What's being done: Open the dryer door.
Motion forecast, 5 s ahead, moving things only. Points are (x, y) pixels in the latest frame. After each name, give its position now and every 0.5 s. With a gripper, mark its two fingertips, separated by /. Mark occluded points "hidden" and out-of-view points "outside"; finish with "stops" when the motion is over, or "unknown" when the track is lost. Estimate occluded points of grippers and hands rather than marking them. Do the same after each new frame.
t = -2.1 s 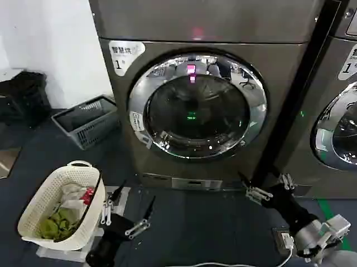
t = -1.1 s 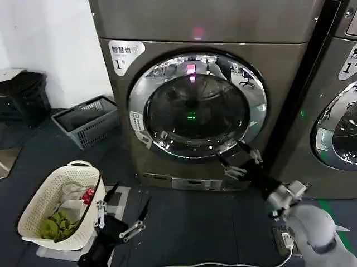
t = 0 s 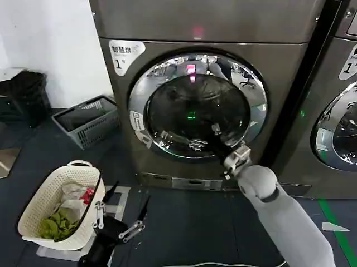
round glass dryer door: (197, 107) (197, 107) (197, 107) (197, 107) (197, 107) (197, 107) (197, 107) (195, 109) (192, 112) (189, 118) (192, 125)
robot's left gripper: (124, 182)/(153, 198) (123, 182)/(152, 198) (123, 181)/(151, 197) (122, 181)/(150, 197) (121, 181)/(150, 197) (121, 183)/(150, 198) (120, 183)/(149, 199) (115, 182)/(144, 197) (98, 174)/(127, 187) (73, 160)/(103, 172) (74, 147)/(102, 160)
robot's right gripper: (172, 126)/(189, 114) (153, 125)/(170, 112) (134, 125)/(152, 111) (125, 123)/(143, 109) (116, 124)/(134, 111) (113, 126)/(129, 112) (110, 130)/(125, 116) (105, 134)/(118, 117) (100, 141)/(114, 123) (99, 156)/(110, 134) (115, 175)/(120, 149)

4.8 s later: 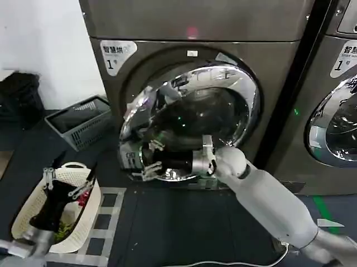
round glass dryer door: (190, 123) (196, 129) (200, 132) (204, 136) (212, 148) (239, 164) (258, 172) (283, 175) (317, 173) (331, 167) (335, 162)
robot's left gripper: (69, 151)/(98, 163) (93, 145)/(118, 160) (117, 144)/(137, 161) (136, 143)/(154, 162) (152, 147)/(170, 169) (171, 153)/(187, 178) (203, 161)/(217, 187) (240, 164)/(253, 192) (290, 183)/(301, 217) (339, 205)/(348, 242) (339, 197)/(348, 230)
robot's right gripper: (108, 169)/(115, 144) (131, 182)/(133, 154) (168, 171)/(172, 145) (223, 153)/(235, 134) (294, 143)/(319, 132) outside outside outside outside outside outside

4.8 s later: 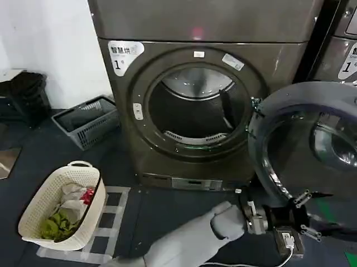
round glass dryer door: (335, 164) (335, 161) (335, 158) stops
robot's left gripper: (355, 203)/outside (322, 192)/(330, 221) (315, 177)/(330, 204) (309, 165)/(330, 189) (322, 146)/(351, 173) (200, 140)/(222, 158) (120, 141)/(146, 151) (54, 171)/(83, 169) (27, 196)/(57, 186) (11, 205)/(41, 192) (25, 211)/(51, 198)

